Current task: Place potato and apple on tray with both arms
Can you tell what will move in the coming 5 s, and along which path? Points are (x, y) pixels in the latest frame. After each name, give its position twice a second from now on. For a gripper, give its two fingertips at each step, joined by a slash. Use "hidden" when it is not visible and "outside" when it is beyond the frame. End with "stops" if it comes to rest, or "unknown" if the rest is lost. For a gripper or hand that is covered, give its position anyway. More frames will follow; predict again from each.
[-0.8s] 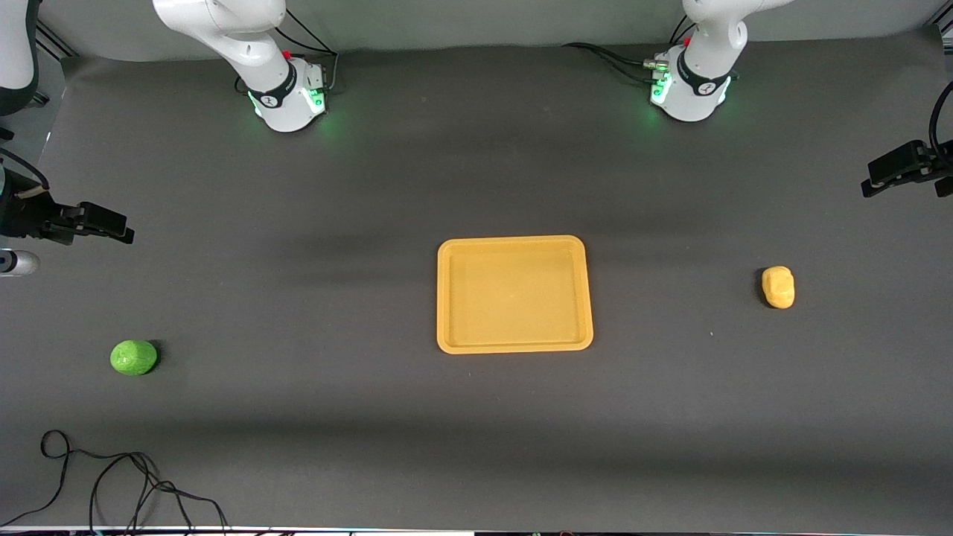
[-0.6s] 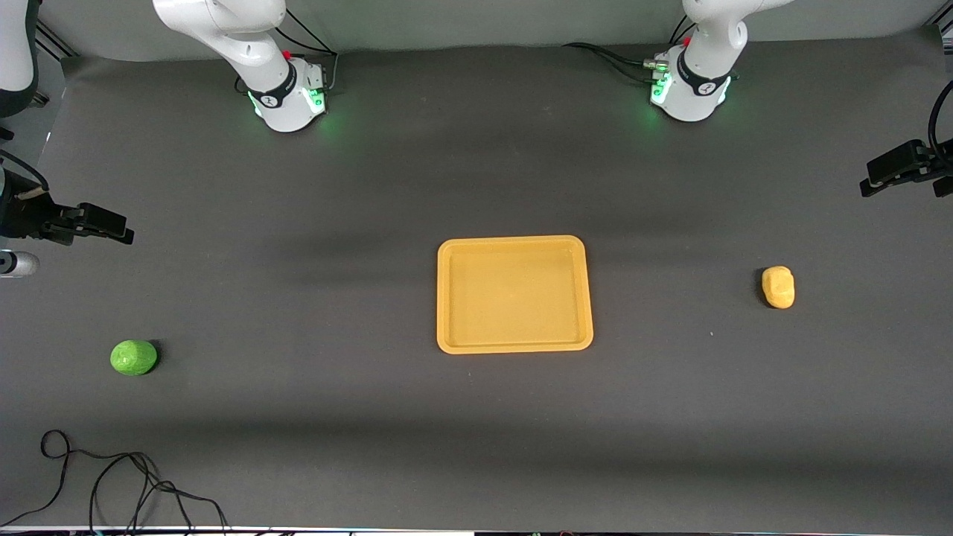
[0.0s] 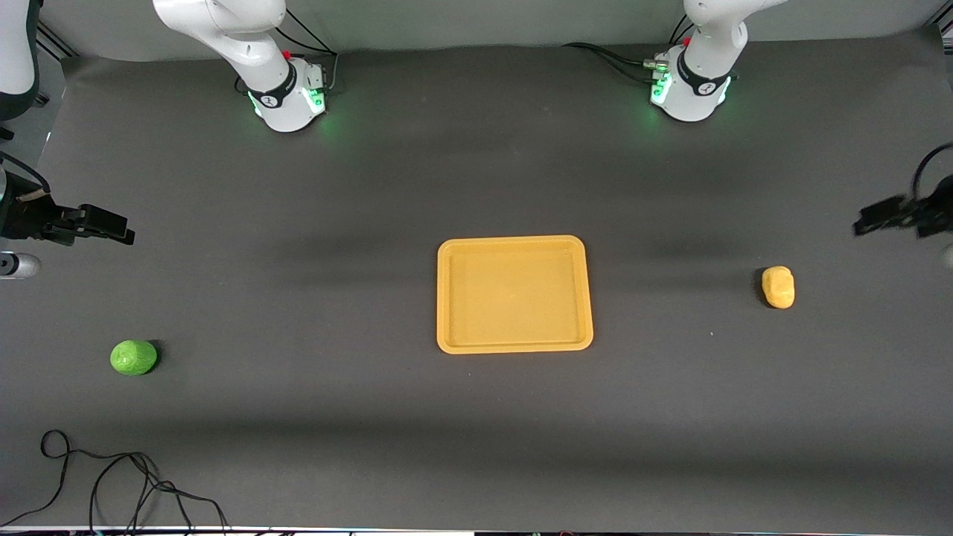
yellow potato: (777, 287) (777, 287) (777, 287) (781, 293) (723, 302) (648, 308) hidden (558, 301) stops
green apple: (133, 357) (133, 357) (133, 357) (133, 357) (135, 357) (137, 356) (137, 355) (96, 331) (119, 305) (281, 276) (448, 254)
robot's left gripper: (858, 230)/(917, 232) (793, 271)/(836, 273) (759, 274)/(796, 277) (760, 278)/(786, 281) (735, 297)/(762, 297) (606, 291)/(632, 295) (547, 275)/(572, 283) (544, 279)/(579, 289) (600, 289)/(646, 296) (778, 268)/(840, 268) (891, 236)/outside
robot's right gripper: (75, 239)/(130, 239) (23, 273)/(77, 272) outside/(26, 306) (53, 357)/(96, 353) (97, 367)/(135, 365) (117, 363)/(152, 361) (126, 359)/(150, 357) (76, 353)/(106, 347) (97, 307)/(132, 302) (262, 284)/(298, 286) (454, 239)/(488, 247)

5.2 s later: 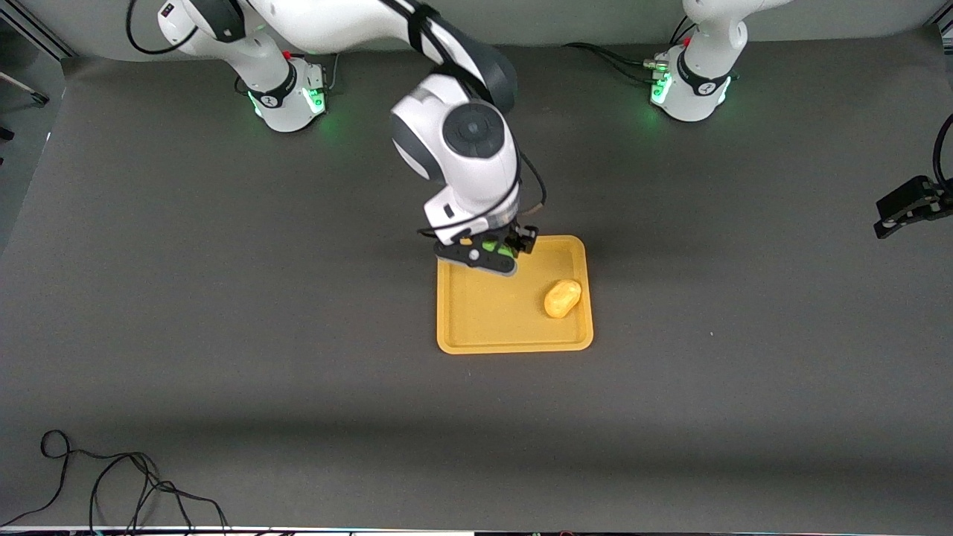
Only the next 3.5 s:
green apple: (499, 249) (503, 292) stops
robot's left gripper: (881, 232)/outside (863, 217)/(938, 220) (853, 207)/(930, 212) (836, 204)/(912, 211) (839, 199)/(914, 205) (846, 194)/(919, 199) (849, 197)/(921, 201) (868, 199)/(941, 200)
robot's right gripper: (482, 246)/(514, 254) (487, 287)/(514, 295) (483, 293)/(517, 303) (441, 247)/(489, 261) (267, 222)/(322, 229) (108, 236)/(160, 241) (72, 235)/(123, 238) (78, 236)/(132, 238)

